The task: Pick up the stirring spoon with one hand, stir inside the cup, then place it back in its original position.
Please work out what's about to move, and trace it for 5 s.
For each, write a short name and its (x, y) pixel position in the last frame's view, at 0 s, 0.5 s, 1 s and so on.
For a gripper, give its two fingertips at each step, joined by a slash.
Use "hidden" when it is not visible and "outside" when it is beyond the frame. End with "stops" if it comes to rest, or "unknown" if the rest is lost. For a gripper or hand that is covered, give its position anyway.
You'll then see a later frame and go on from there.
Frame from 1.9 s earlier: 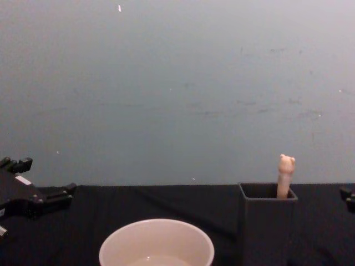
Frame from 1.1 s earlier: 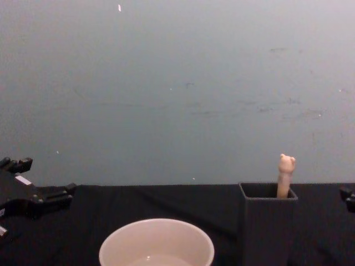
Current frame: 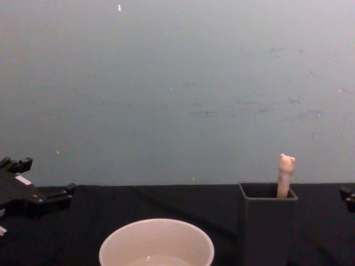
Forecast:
metal spoon with bear-shaped handle: (279, 211) (279, 211) (279, 211) (279, 211) (279, 211) (279, 211) (279, 211) (280, 210) (280, 208) (274, 186) (273, 137)
robot's right gripper: (347, 193)/outside (347, 193)/outside (340, 189)/outside (319, 195)/outside (279, 174)/(315, 159) (257, 170)/(293, 157) (256, 170)/(292, 157) (263, 167)/(284, 159) (271, 164)/(279, 161) (265, 144)/(273, 141) (270, 84)/(278, 82)

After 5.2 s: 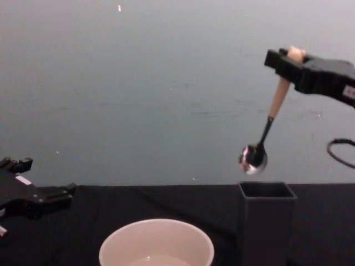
metal spoon with bear-shaped handle: (273, 112) (225, 122) (184, 164) (168, 195) (164, 213) (179, 214) (174, 228) (156, 221) (168, 211) (183, 221) (171, 226)
robot's right gripper: (272, 59)/(280, 57) (220, 66)/(228, 64) (169, 106)/(176, 102) (150, 154)/(158, 148) (146, 168)/(154, 161) (162, 162)/(170, 155) (166, 174)/(174, 167) (133, 173)/(141, 166) (153, 161)/(161, 155) (171, 163)/(179, 157) (156, 178)/(164, 170)

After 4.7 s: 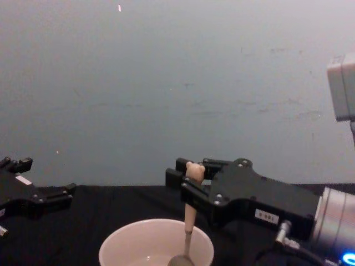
metal spoon with bear-shaped handle: (189, 226) (159, 226) (170, 207) (177, 219) (174, 232) (167, 223) (175, 214) (187, 224) (166, 234) (160, 225) (181, 196)
robot's right gripper: (171, 175)/(179, 168) (142, 173)/(150, 165) (153, 157)/(162, 151) (167, 161)/(175, 154) (159, 178)/(167, 170) (135, 171)/(144, 164) (157, 165)/(166, 159) (176, 171)/(184, 164) (149, 188)/(157, 180) (139, 171)/(148, 164) (155, 169)/(164, 163)

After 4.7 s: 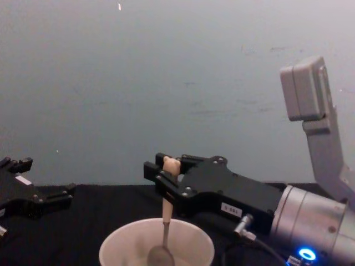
metal spoon with bear-shaped handle: (166, 218) (191, 181) (216, 144) (243, 122) (272, 125) (279, 150) (272, 184) (270, 195) (276, 200) (278, 205) (280, 210)
robot's right gripper: (150, 169)/(159, 162) (157, 167)/(166, 160) (190, 104)/(198, 99) (245, 53)/(253, 49) (274, 63)/(281, 58) (275, 91)/(283, 86) (260, 138)/(267, 133) (258, 149)/(265, 145) (256, 148)/(266, 142) (247, 152)/(272, 137) (244, 155)/(276, 136)

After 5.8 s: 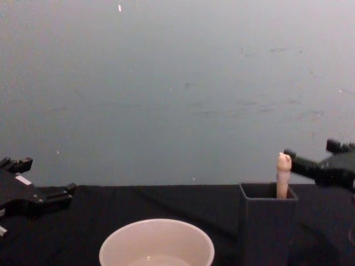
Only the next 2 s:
robot's right gripper: (289, 156)/(331, 145) (286, 184)/(327, 171) stops

